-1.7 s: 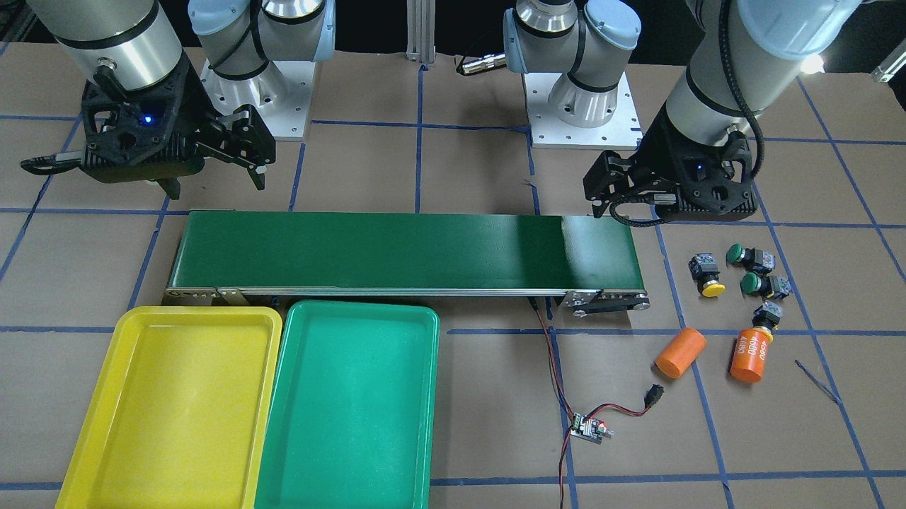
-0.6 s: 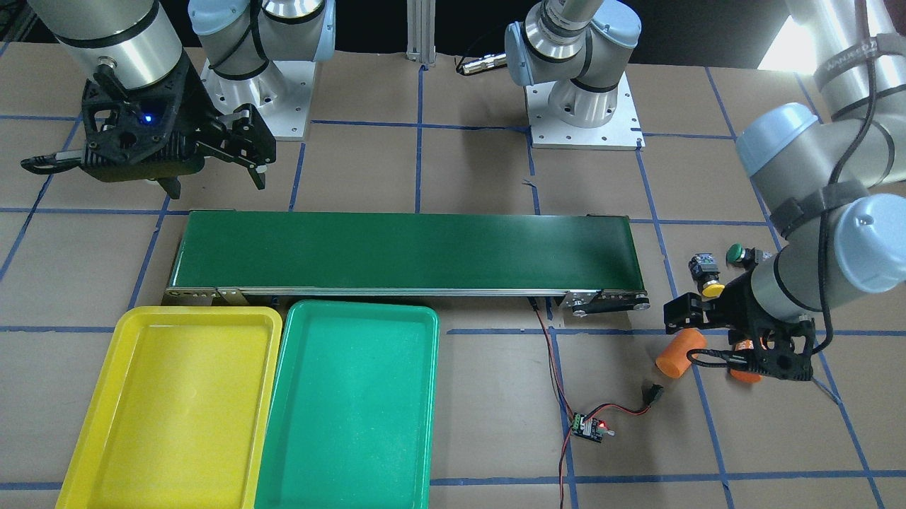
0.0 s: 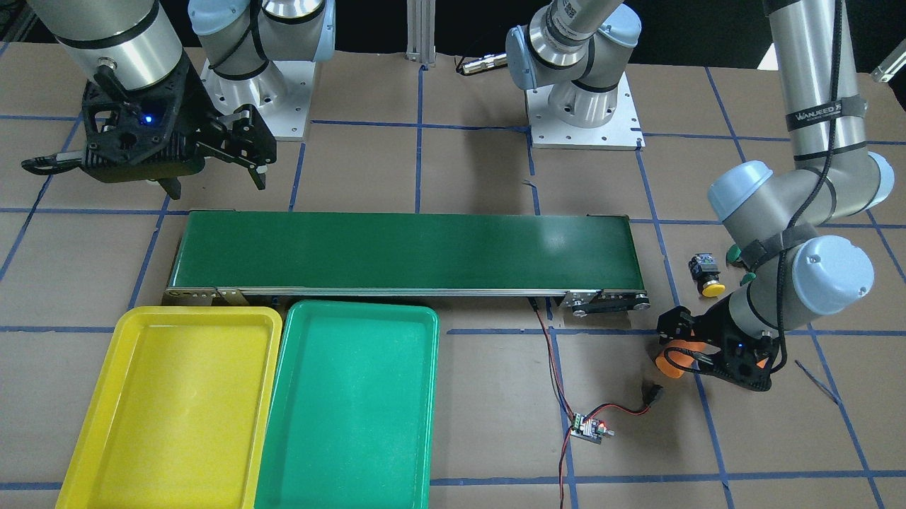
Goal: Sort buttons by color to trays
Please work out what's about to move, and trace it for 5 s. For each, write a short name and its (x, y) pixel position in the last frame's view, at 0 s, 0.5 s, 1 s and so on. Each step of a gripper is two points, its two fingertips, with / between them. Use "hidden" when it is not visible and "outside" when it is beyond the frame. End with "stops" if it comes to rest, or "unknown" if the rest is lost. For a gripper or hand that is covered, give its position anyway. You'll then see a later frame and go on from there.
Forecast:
plain orange cylinder: (681, 352) (682, 356) (683, 359) (663, 333) (633, 294) (607, 276) (581, 257) (558, 242) (548, 242) (538, 243) (528, 243)
robot's left gripper: (712, 359)/(661, 340) (700, 362)/(652, 340) (695, 365)/(659, 344) (698, 359)/(673, 342) (643, 302)/(621, 281) (589, 259)/(576, 235) (585, 261)/(571, 231) (651, 283)/(620, 239) (749, 335)/(705, 293) (786, 371)/(741, 332) (774, 380)/(729, 346)

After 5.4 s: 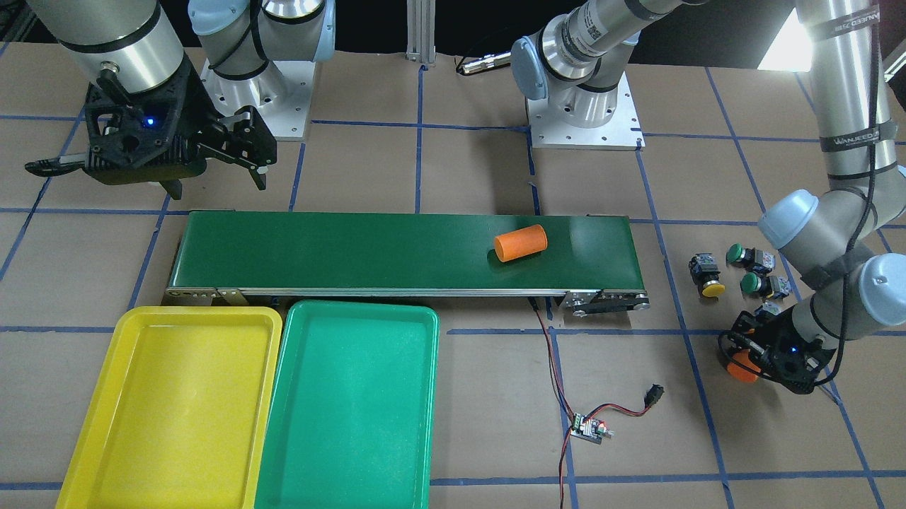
plain orange cylinder: (521, 243) (511, 243) (502, 243) (493, 243) (484, 243) (476, 243) (467, 243) (459, 243) (452, 243) (442, 243) (432, 243)
orange cylinder with white print: (747, 361) (723, 341) (674, 311) (622, 280) (571, 249) (563, 249) (555, 249) (547, 249) (538, 249) (529, 249) (520, 249)
yellow push button: (706, 274) (706, 274) (706, 274) (706, 274) (706, 274) (706, 274) (706, 274) (706, 274) (706, 274) (711, 267) (656, 265)
robot's left gripper: (756, 371)/(727, 350) (735, 356)/(710, 337) (639, 287)/(622, 264) (584, 261)/(574, 238) (599, 272)/(577, 231) (714, 282)/(669, 250) (736, 279)/(690, 261) (727, 285)/(683, 274) (716, 282)/(682, 274) (714, 275)/(693, 271) (669, 272)/(646, 268)
robot's right gripper: (260, 183)/(184, 191) (260, 185)/(187, 193) (256, 182)/(183, 189) (254, 164)/(185, 168) (263, 139)/(199, 142) (274, 120)/(214, 123) (288, 105)/(233, 107) (300, 96)/(250, 99) (300, 106)/(249, 108) stops

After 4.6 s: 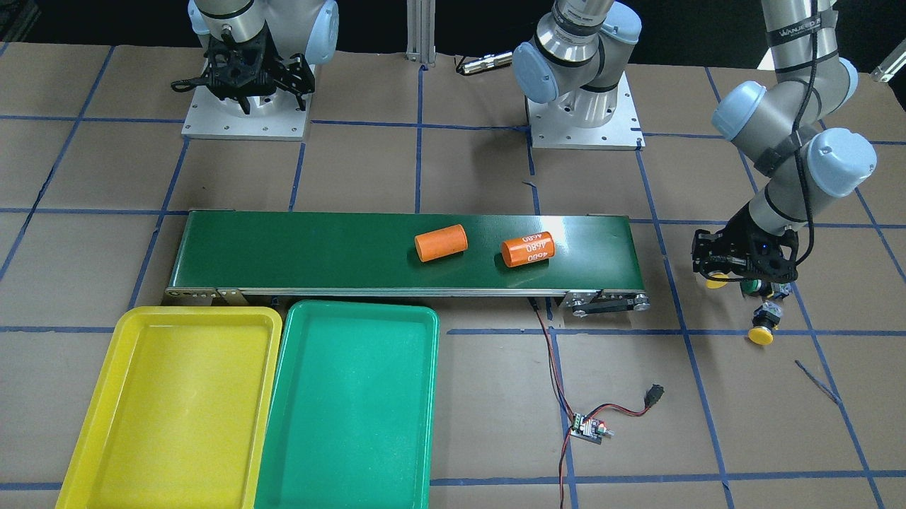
plain orange cylinder: (440, 243) (431, 243) (422, 243) (412, 243) (403, 242) (393, 242) (384, 242) (374, 242) (365, 242) (355, 242) (345, 242)
orange cylinder with white print: (528, 249) (518, 249) (508, 249) (499, 249) (490, 249) (481, 249) (471, 249) (462, 249) (453, 249) (444, 249) (434, 249)
yellow push button: (712, 266) (647, 265) (582, 263) (557, 263) (547, 262) (538, 262) (528, 262) (519, 262) (510, 262) (500, 262) (491, 262)
yellow push button: (764, 322) (764, 322) (764, 322) (764, 322) (764, 322) (764, 322) (764, 322) (765, 323) (766, 324) (700, 301) (635, 278)
robot's left gripper: (713, 274)/(691, 269) (657, 272)/(634, 269) (578, 267)/(556, 264) (590, 257)/(547, 253) (675, 268)/(623, 265) (769, 301)/(717, 289) (804, 332)/(754, 316) (782, 333)/(737, 314) (775, 326)/(747, 314) (756, 312)/(734, 305) (652, 274)/(629, 270)
robot's right gripper: (300, 107)/(250, 110) (300, 107)/(249, 110) (299, 107)/(247, 110) (298, 107)/(247, 110) (297, 110)/(245, 114) (296, 111)/(244, 116) (292, 125)/(237, 130) (292, 144)/(238, 149) (292, 161)/(237, 166) (297, 176)/(245, 181) (301, 180)/(250, 185)

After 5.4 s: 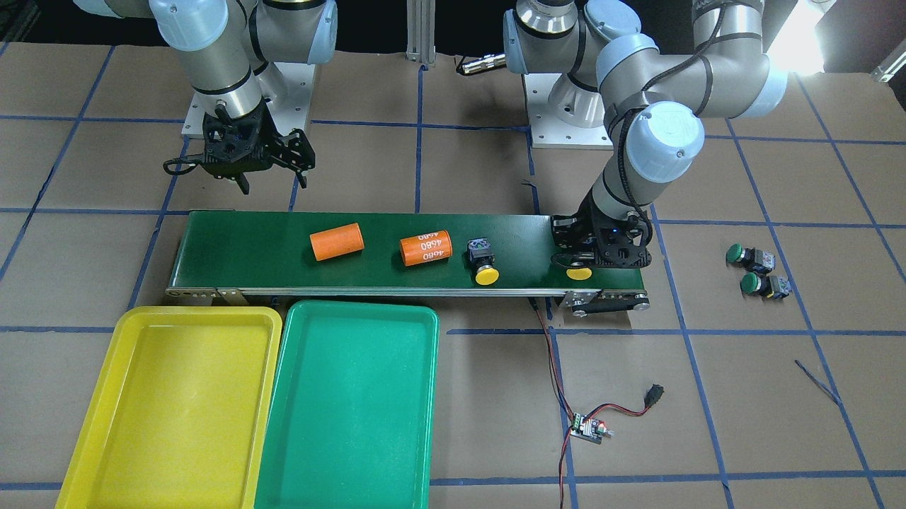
plain orange cylinder: (337, 242) (328, 244) (319, 246) (309, 246) (299, 246) (289, 246) (280, 246) (270, 246) (261, 246) (251, 246) (240, 246)
orange cylinder with white print: (426, 249) (417, 249) (408, 249) (398, 248) (388, 247) (379, 247) (369, 247) (360, 247) (350, 247) (340, 247) (329, 247)
yellow push button: (483, 262) (474, 262) (464, 262) (454, 262) (444, 262) (435, 262) (426, 262) (416, 262) (406, 262) (396, 262) (386, 262)
yellow push button: (579, 259) (561, 261) (542, 263) (533, 263) (524, 263) (514, 263) (505, 263) (496, 263) (487, 263) (477, 263) (467, 262)
green push button: (766, 286) (766, 286) (766, 286) (766, 286) (766, 286) (765, 285) (763, 284) (763, 284) (757, 281) (747, 275) (667, 259)
robot's left gripper: (587, 250)/(565, 250) (570, 250)/(540, 251) (650, 252)/(601, 257) (746, 264)/(698, 263) (794, 270)/(750, 266) (798, 283)/(756, 275) (789, 279)/(749, 271) (782, 280)/(744, 272) (778, 287)/(743, 280) (766, 281)/(730, 274) (677, 247)/(637, 248)
robot's right gripper: (301, 183)/(249, 189) (296, 186)/(243, 190) (293, 193)/(240, 196) (294, 197)/(242, 197) (298, 203)/(246, 204) stops

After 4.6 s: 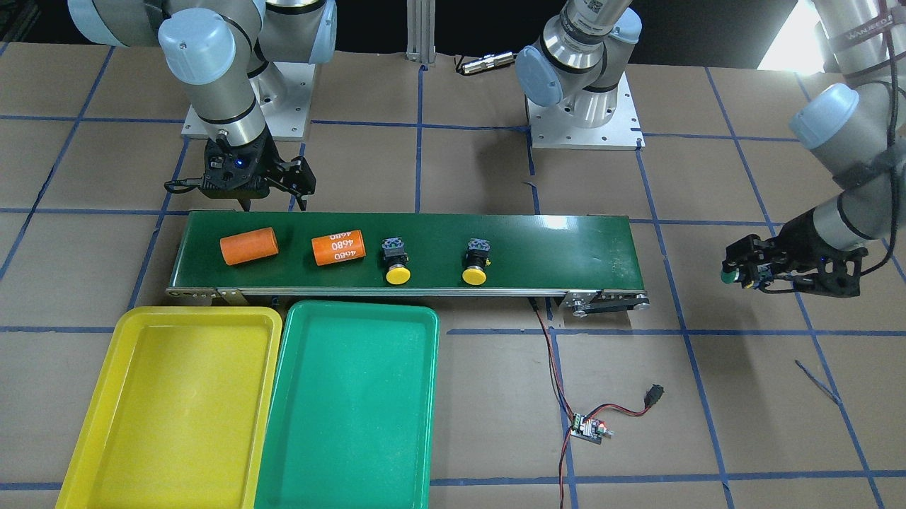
plain orange cylinder: (249, 246) (238, 246) (228, 246) (217, 246) (206, 245) (196, 245) (184, 245) (161, 256) (136, 275) (121, 288) (119, 290)
orange cylinder with white print: (338, 247) (328, 247) (317, 247) (307, 247) (297, 247) (286, 247) (275, 247) (263, 247) (252, 247) (240, 246) (228, 246)
yellow push button: (395, 262) (385, 262) (375, 262) (364, 262) (353, 262) (343, 262) (332, 262) (321, 261) (309, 260) (298, 260) (286, 260)
yellow push button: (476, 263) (466, 262) (456, 262) (446, 262) (435, 262) (425, 262) (414, 262) (403, 262) (391, 262) (380, 262) (368, 262)
green push button: (746, 274) (654, 257) (582, 246) (558, 250) (546, 250) (537, 250) (526, 250) (515, 250) (505, 250) (494, 250) (483, 250)
robot's left gripper: (759, 276)/(723, 270) (659, 243)/(618, 244) (594, 237)/(554, 237) (593, 242)/(544, 242) (658, 251)/(610, 255) (733, 253)/(688, 248) (771, 258)/(729, 244) (779, 267)/(738, 247) (779, 268)/(738, 247) (770, 270)/(731, 250) (765, 269)/(727, 251)

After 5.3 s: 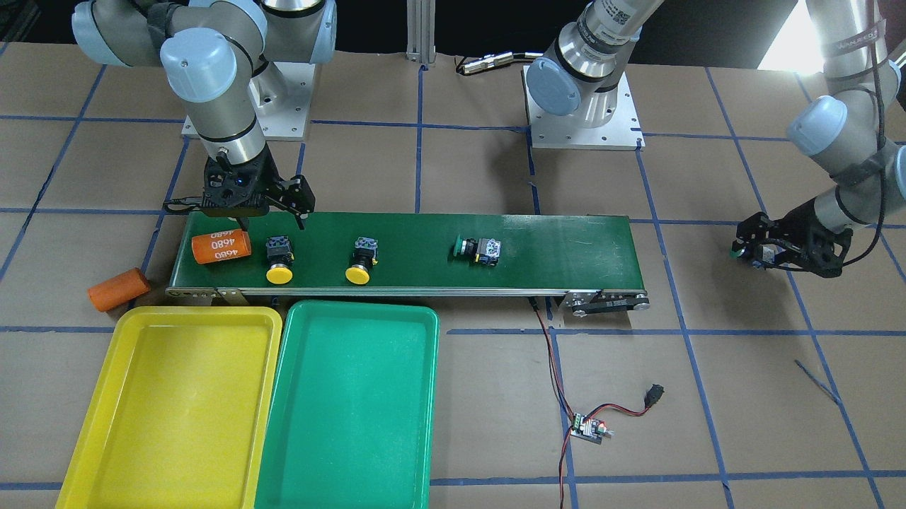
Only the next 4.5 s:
orange cylinder with white print: (221, 246) (209, 246) (197, 246) (184, 246) (164, 248) (153, 245) (145, 240) stops
yellow push button: (279, 260) (270, 261) (261, 262) (250, 271) (225, 324) (219, 349) (221, 362) (222, 369) stops
yellow push button: (361, 262) (350, 262) (338, 262) (327, 261) (315, 260) (304, 260) (292, 260) (281, 260) (270, 260) (262, 260)
green push button: (477, 250) (466, 250) (455, 250) (444, 250) (433, 250) (422, 250) (411, 250) (400, 250) (389, 250) (381, 249)
green push button: (756, 253) (689, 248) (622, 242) (564, 239) (555, 252) (545, 255) (534, 255) (524, 255) (514, 255) (505, 255)
robot's left gripper: (763, 264)/(731, 249) (740, 250)/(704, 242) (633, 242)/(594, 242) (579, 238)/(540, 239) (585, 246)/(537, 247) (610, 247)/(556, 245) (645, 207)/(582, 205) (652, 196)/(587, 196) (642, 188)/(576, 190) (658, 186)/(590, 188)
robot's right gripper: (299, 224)/(248, 225) (299, 230)/(248, 231) (293, 239)/(250, 243) (272, 245)/(250, 246) (249, 290)/(224, 292) (249, 316)/(209, 319) (263, 298)/(204, 302) (279, 256)/(224, 256) (288, 243)/(236, 243) (287, 243)/(239, 243)

